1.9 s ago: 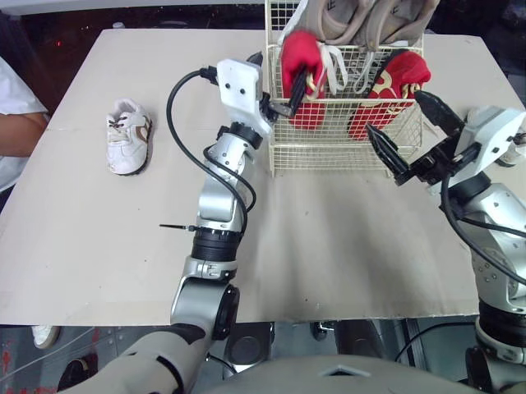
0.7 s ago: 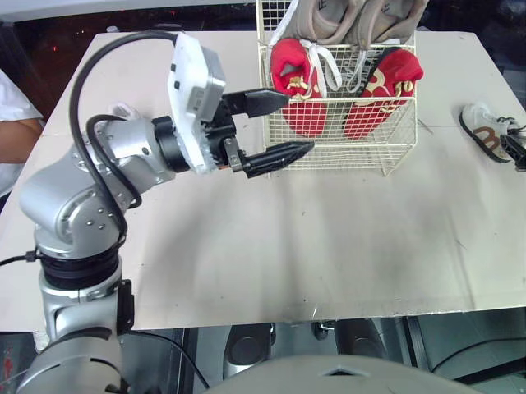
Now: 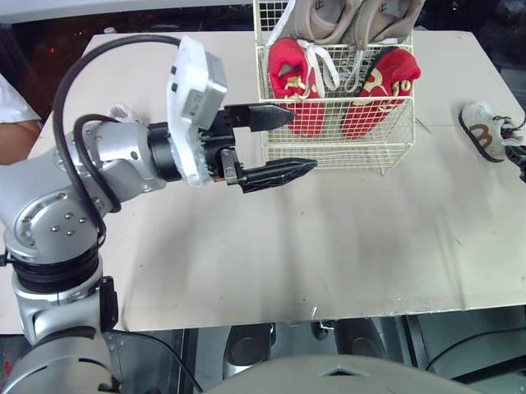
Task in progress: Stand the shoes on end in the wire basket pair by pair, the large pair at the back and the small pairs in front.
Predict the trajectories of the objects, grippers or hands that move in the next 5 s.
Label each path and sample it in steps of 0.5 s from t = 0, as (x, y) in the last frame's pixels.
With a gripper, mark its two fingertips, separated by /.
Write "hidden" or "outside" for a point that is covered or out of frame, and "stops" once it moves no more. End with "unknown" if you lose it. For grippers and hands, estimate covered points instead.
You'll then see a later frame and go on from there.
small white and brown sneaker: (487, 131) (486, 128) (501, 124) (499, 146) (497, 145) (481, 128) (456, 102) (431, 75) (377, 111) (333, 151) (334, 135)
left gripper: (295, 116)/(318, 163) (300, 124)/(321, 170) (300, 124)/(319, 169) (300, 125)/(317, 171) (298, 134)/(316, 180) (292, 136)/(310, 182) (283, 133)/(300, 179) (274, 131)/(291, 175) (277, 135)/(291, 179) (287, 142)/(299, 180) (294, 146)/(306, 172)
right gripper: (505, 149)/(519, 142) (510, 143)/(521, 139) outside (516, 145)/(524, 141) (508, 150)/(515, 144) (496, 138)/(503, 131) (481, 116)/(489, 108) (466, 94)/(474, 84) (409, 124)/(414, 114) (357, 160)/(359, 148) (354, 152)/(360, 137)

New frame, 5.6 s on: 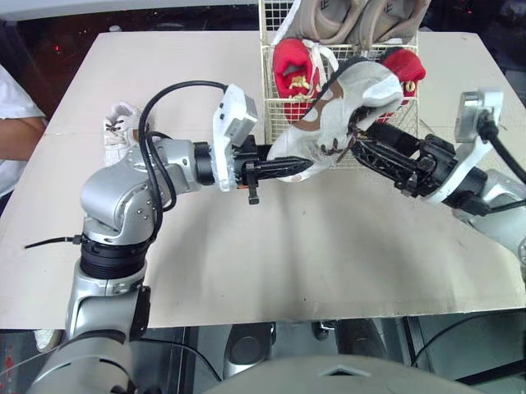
small white and brown sneaker: (335, 117) (329, 115) (331, 118) (331, 121) (355, 85) (382, 95) (401, 116) (391, 123) stops
left gripper: (302, 151)/(314, 163) (297, 146)/(307, 157) (299, 147)/(310, 158) (299, 150)/(310, 161) (296, 139)/(312, 165) (291, 120)/(311, 156) (287, 105)/(310, 146) (288, 104)/(309, 148) (250, 96)/(274, 133) (134, 93)/(168, 104) (98, 107)/(119, 106)
right gripper: (350, 143)/(360, 123) (358, 134)/(363, 126) (355, 130)/(369, 120) (350, 124)/(363, 117) (377, 87)/(388, 81) (405, 101)/(413, 95) (422, 123)/(430, 118) (401, 124)/(421, 119) (415, 135)/(450, 120) (349, 179)/(381, 140) (320, 197)/(348, 150)

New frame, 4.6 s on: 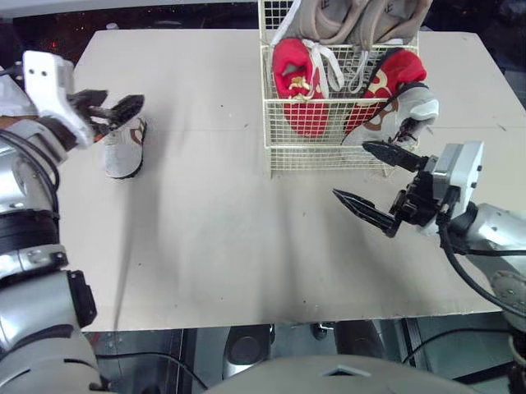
small white and brown sneaker: (127, 138) (122, 140) (122, 140) (114, 124) (127, 73) (196, 36) (279, 54) (312, 75) (306, 84) (296, 84) (289, 89)
left gripper: (108, 93)/(144, 98) (95, 110)/(113, 108) (105, 128)/(113, 130) (97, 117)/(104, 121) (98, 58)/(106, 60) (152, 12)/(165, 16) (244, 42)/(257, 54) (272, 43)/(298, 71) (267, 44)/(293, 71) (268, 57)/(280, 69) (262, 71)/(272, 78)
right gripper: (332, 190)/(362, 144) (317, 199)/(344, 151) (314, 196)/(342, 149) (312, 193)/(339, 146) (307, 164)/(335, 121) (305, 114)/(331, 85) (311, 88)/(328, 75) (315, 96)/(329, 87) (317, 124)/(337, 104) (318, 151)/(348, 114) (340, 164)/(374, 126)

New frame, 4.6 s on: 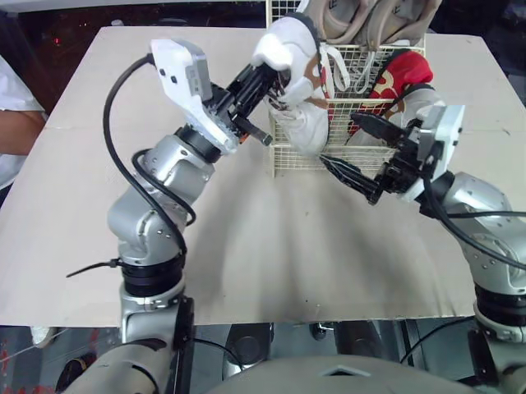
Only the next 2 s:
small white and brown sneaker: (293, 84) (288, 91) (287, 112) (290, 119) (288, 120)
left gripper: (268, 60)/(278, 69) (260, 73)/(270, 80) (260, 101)/(275, 108) (248, 137)/(282, 151) (233, 198)/(256, 221)
right gripper: (319, 156)/(350, 116) (345, 167)/(380, 129) (359, 177)/(397, 137) (368, 186)/(403, 147) (394, 213)/(419, 182)

